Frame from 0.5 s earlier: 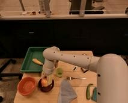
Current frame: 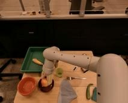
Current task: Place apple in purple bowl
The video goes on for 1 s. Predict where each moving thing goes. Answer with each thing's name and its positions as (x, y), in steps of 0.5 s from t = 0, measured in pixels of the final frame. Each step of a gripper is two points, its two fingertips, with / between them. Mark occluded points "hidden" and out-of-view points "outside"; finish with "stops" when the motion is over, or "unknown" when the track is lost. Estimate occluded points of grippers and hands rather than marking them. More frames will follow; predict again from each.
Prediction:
robot's right gripper: (45, 82)/(45, 81) (47, 84)/(42, 80) (51, 86)/(40, 77)

